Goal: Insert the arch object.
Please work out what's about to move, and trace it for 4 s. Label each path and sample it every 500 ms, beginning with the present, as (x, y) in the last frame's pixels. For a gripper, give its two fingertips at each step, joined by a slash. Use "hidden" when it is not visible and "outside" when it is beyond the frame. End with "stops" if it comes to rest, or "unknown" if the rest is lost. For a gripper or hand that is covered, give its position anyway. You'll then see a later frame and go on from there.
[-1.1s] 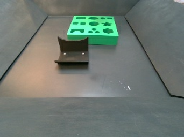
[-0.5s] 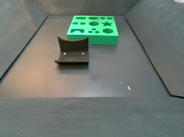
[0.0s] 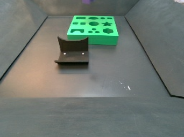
purple arch peg: (87, 1) (81, 4) (75, 7) (71, 9) (71, 11) (73, 13) (76, 15) (78, 17) (78, 19)
robot gripper: outside outside outside outside outside outside (80, 7)/(81, 5) (82, 11)/(83, 9) (83, 17)/(83, 15)

